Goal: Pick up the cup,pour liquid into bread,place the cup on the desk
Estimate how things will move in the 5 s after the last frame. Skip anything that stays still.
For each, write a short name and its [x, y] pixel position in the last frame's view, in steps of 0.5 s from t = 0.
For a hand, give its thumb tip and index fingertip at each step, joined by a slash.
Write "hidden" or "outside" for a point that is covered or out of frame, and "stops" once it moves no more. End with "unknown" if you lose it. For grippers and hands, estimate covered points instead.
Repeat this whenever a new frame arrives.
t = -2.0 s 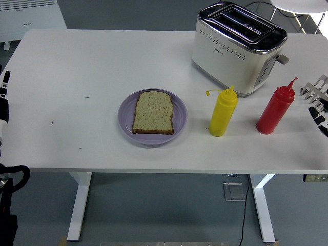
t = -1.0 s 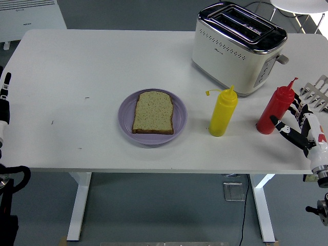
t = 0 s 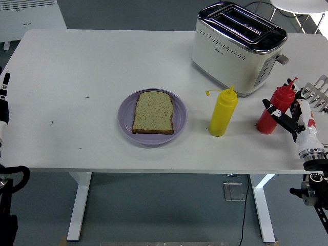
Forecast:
red squeeze bottle: [276, 109] [276, 108] [281, 108] [288, 108] [294, 107] [295, 98] [301, 59] [278, 19] [226, 19] [215, 3] [216, 1]
right robot hand: [264, 101]/[289, 80] [265, 96]/[285, 80] [268, 97]/[281, 85] [276, 96]/[283, 88] [282, 99]/[288, 87] [282, 90]/[289, 76] [284, 56]/[288, 37] [260, 25]/[256, 4] [217, 32]/[202, 8] [212, 12]/[198, 0] [214, 10]/[200, 0]

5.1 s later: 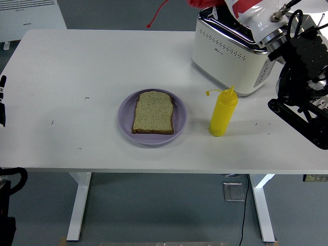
red squeeze bottle: [216, 1] [214, 8] [205, 37] [212, 11] [222, 8] [262, 10] [300, 24] [318, 55] [325, 91] [320, 105] [314, 109]
right robot hand: [215, 9]/[200, 0] [210, 22]/[197, 0] [197, 52]/[181, 30] [207, 27]/[190, 1] [212, 19]/[201, 0] [241, 6]/[245, 0] [285, 13]/[286, 3] [312, 46]/[312, 29] [324, 82]/[325, 66] [314, 97]/[319, 84] [305, 100]/[312, 89]

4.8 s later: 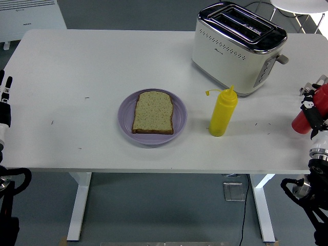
red squeeze bottle: [315, 107] [313, 113] [312, 117] stops
right robot hand: [306, 97]/[314, 86] [303, 104]/[309, 94] [304, 107]/[312, 97] [301, 105]/[321, 94] [301, 105]/[327, 92] [317, 99]/[327, 92] outside outside outside outside outside

